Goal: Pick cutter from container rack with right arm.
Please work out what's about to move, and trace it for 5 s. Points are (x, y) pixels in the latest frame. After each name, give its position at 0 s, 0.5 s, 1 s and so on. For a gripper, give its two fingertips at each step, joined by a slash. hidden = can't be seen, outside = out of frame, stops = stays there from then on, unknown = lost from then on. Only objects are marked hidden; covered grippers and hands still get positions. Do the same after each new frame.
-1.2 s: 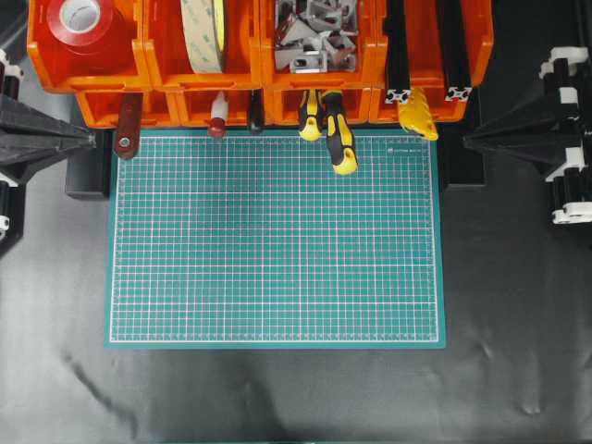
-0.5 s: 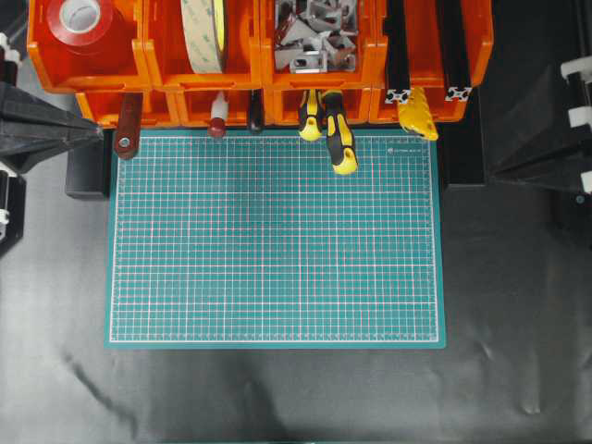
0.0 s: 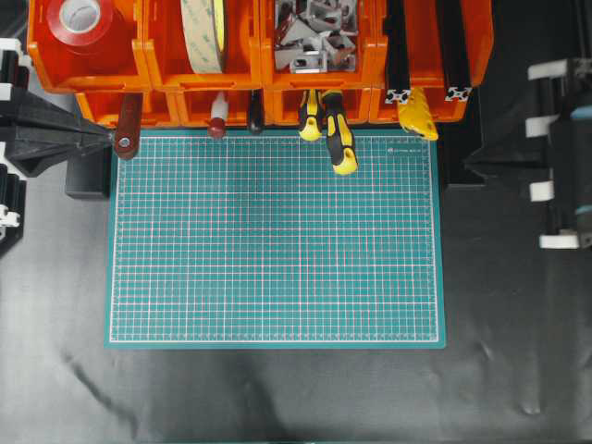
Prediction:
yellow utility cutter: (413, 103) (413, 103) (413, 103) (413, 103) (413, 103) (413, 103) (413, 103) (413, 103) (414, 123) (415, 144) (434, 175)
robot's left gripper: (118, 132)/(117, 140) (118, 134)/(118, 142) (111, 131)/(111, 139) (111, 133)/(111, 140) (110, 134)/(109, 141) (99, 135)/(99, 143) (99, 136)/(98, 143) (99, 136)/(98, 143) (94, 134)/(94, 141) (90, 133)/(89, 140) (86, 131)/(85, 139)
robot's right gripper: (464, 183)/(463, 172) (440, 168)/(441, 158) (438, 193)/(440, 160) (429, 211)/(431, 147) (410, 192)/(420, 133) (404, 171)/(417, 115) (402, 164)/(413, 112) (400, 161)/(404, 133) (402, 173)/(408, 145) (407, 214)/(410, 187) (427, 258)/(432, 230)

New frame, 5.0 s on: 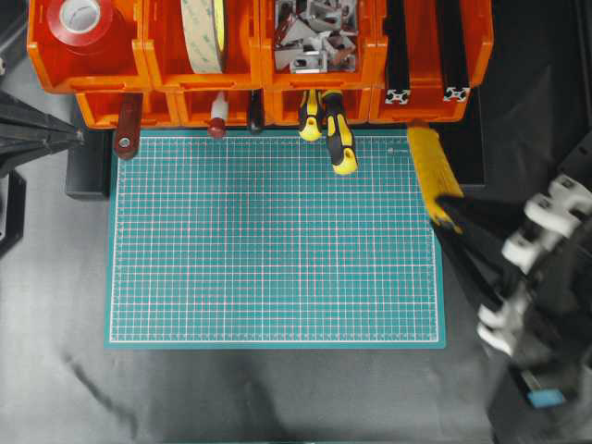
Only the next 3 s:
yellow utility cutter: (434, 175) (372, 229) (311, 283) (283, 277) (285, 250) (303, 241) (319, 247)
robot's left gripper: (86, 131)/(85, 139) (78, 133)/(77, 140) (65, 131)/(64, 138) (66, 131)/(65, 139) (68, 132)/(67, 140) stops
robot's right gripper: (427, 259)/(432, 231) (373, 399)/(369, 377) (319, 372)/(306, 355) (295, 339)/(279, 324) (284, 319)/(268, 302) (283, 299)/(268, 281) (298, 310)/(281, 288)

